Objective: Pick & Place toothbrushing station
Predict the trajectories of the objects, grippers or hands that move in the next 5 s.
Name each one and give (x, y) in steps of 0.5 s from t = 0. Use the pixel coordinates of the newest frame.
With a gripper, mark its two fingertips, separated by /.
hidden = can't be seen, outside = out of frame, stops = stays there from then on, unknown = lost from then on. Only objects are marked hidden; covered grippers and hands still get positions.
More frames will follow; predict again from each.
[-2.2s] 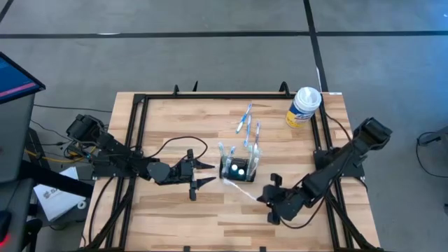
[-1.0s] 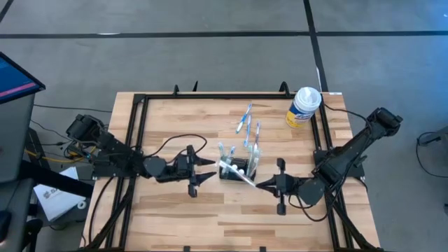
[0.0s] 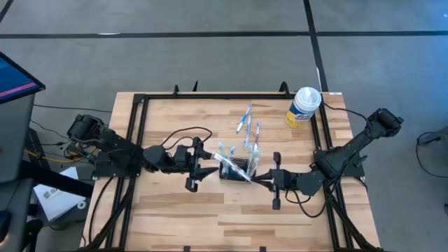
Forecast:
white wrapped toothbrush: (232, 168) (232, 168) (232, 168) (232, 168) (232, 169) (232, 169) (232, 170) (228, 169) (223, 168) (222, 164) (222, 162)
robot's left gripper: (220, 158)/(219, 168) (229, 160)/(228, 170) (228, 158)/(226, 169) (228, 158)/(227, 167) (227, 162)/(227, 163) (227, 162)/(227, 163) (228, 164)/(228, 164) (223, 160)/(223, 161) (221, 159)/(221, 159) (221, 156)/(221, 156) (224, 152)/(224, 152)

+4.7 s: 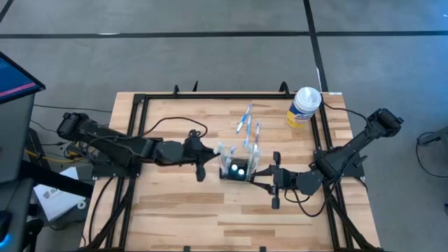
robot's left gripper: (220, 152)/(220, 152) (225, 152)/(225, 153) (226, 155)/(226, 155) (228, 160)/(228, 160) (228, 162)/(228, 163) (228, 163)/(228, 163) (225, 160)/(226, 161) (226, 159)/(227, 163) stops
robot's right gripper: (251, 182)/(251, 176) (250, 182)/(251, 175) (250, 182)/(251, 175) (251, 182)/(251, 175) (251, 182)/(251, 175) (251, 182)/(251, 175) (251, 182)/(251, 175) (251, 182)/(251, 175) (251, 181)/(252, 175) (251, 172)/(252, 166) (252, 153)/(255, 147)

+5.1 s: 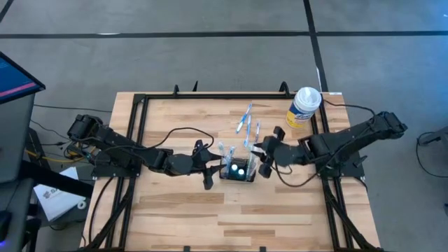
robot's right gripper: (252, 151)/(254, 146) (252, 132)/(255, 128) (255, 120)/(259, 117) (251, 118)/(255, 116) (255, 121)/(259, 120) (256, 126)/(260, 125) (255, 130)/(260, 128) (253, 132)/(259, 130) (256, 130)/(257, 130) (255, 129)/(255, 129) (254, 122)/(254, 122)

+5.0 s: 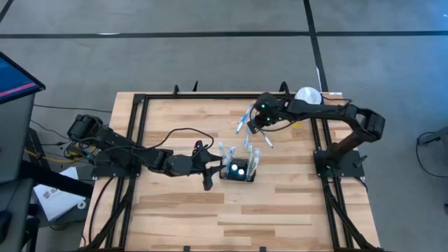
purple and white wrapped toothbrush: (263, 134) (261, 131) (259, 131) (255, 134) (252, 143) (251, 150) (251, 150) (251, 153) (253, 154) (255, 155) (257, 155)
robot's right gripper: (254, 122)/(254, 122) (254, 121)/(254, 121) (253, 123)/(253, 123) (252, 128)/(252, 128) (249, 135)/(249, 135) (248, 143)/(248, 143) (248, 143)/(248, 143) (249, 146)/(249, 146) (255, 145)/(255, 145) (260, 145)/(260, 145) (254, 148)/(254, 148)

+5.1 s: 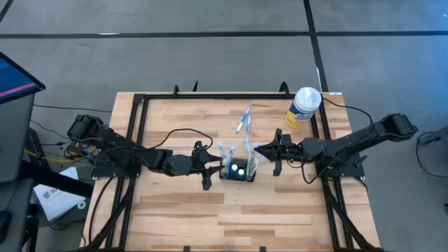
purple and white wrapped toothbrush: (258, 155) (255, 161) (254, 163) (257, 161) (253, 165) (252, 166) (252, 166) (254, 166) stops
robot's right gripper: (254, 148)/(254, 148) (252, 155)/(252, 155) (251, 154)/(251, 154) (257, 158)/(257, 158) (250, 161)/(250, 161) (250, 161)/(250, 161) (250, 160)/(250, 160) (257, 155)/(257, 155) stops

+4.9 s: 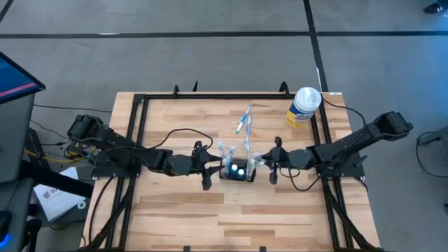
robot's right gripper: (255, 158)/(255, 158) (256, 158)/(256, 157) (255, 159)/(257, 153) (259, 156)/(261, 150) (262, 147)/(265, 141) (261, 134)/(263, 130) (258, 120)/(261, 117) (251, 122)/(253, 120) (250, 127)/(253, 126) stops

